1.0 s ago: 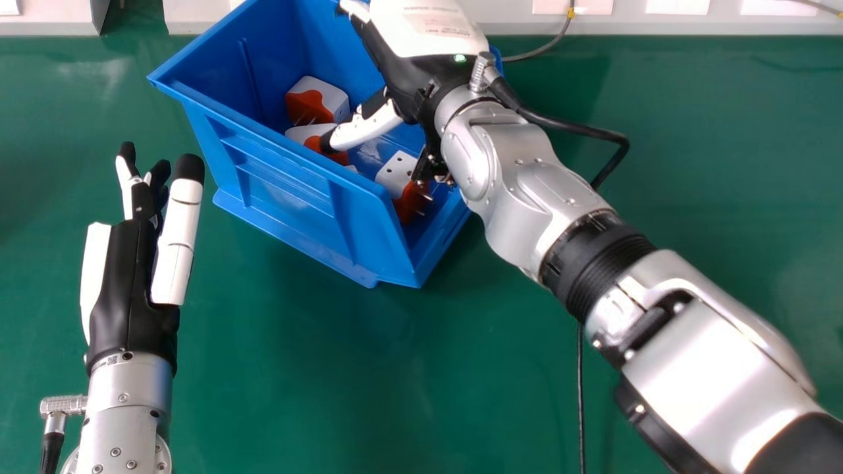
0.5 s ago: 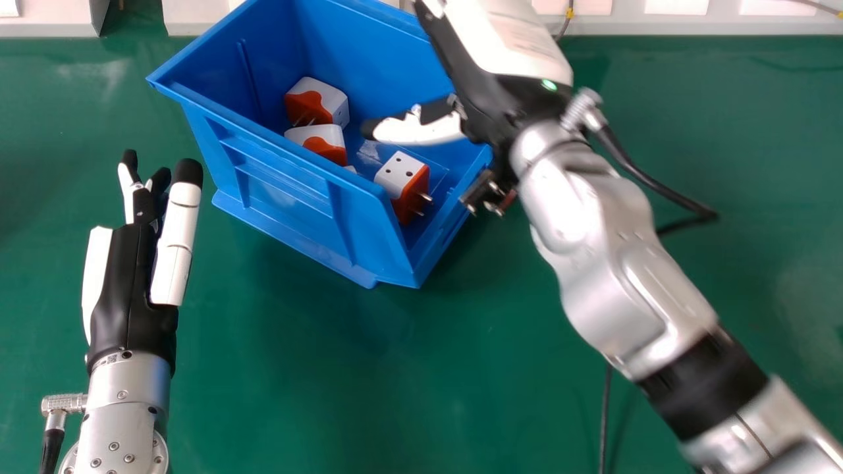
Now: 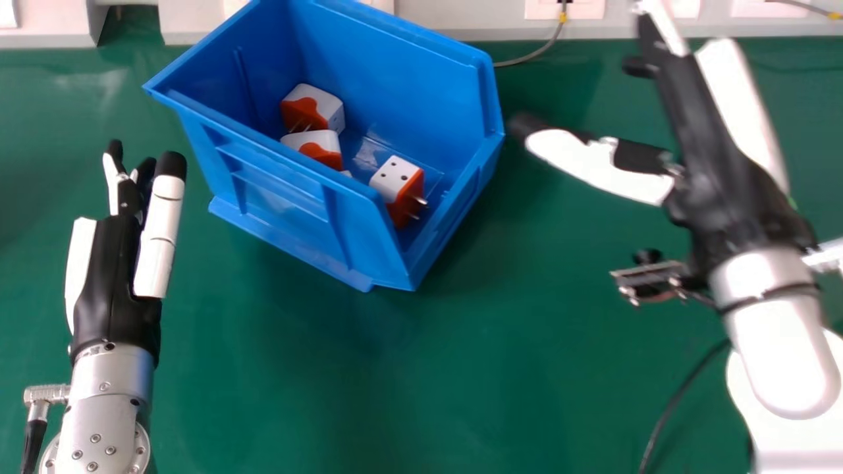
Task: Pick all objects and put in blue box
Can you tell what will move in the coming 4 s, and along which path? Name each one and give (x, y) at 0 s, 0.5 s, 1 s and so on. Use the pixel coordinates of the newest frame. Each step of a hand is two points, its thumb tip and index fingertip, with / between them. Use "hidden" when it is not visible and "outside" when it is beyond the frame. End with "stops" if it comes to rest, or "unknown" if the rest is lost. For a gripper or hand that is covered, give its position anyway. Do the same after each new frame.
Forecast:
left black and white robot hand: (173, 159)/(115, 146) (168, 169)/(109, 152) (170, 207)/(115, 184) (165, 251)/(115, 218) (148, 274)/(107, 239) (115, 270)/(99, 240) (106, 269)/(97, 239) (114, 269)/(89, 240) (122, 270)/(88, 240)
right black and white robot hand: (518, 125)/(640, 0) (600, 178)/(686, 95) (631, 228)/(659, 175) (640, 254)/(629, 213) (664, 254)/(632, 215) (676, 248)/(645, 207) (682, 241)/(665, 187) (680, 239)/(682, 174) (670, 243)/(681, 171)

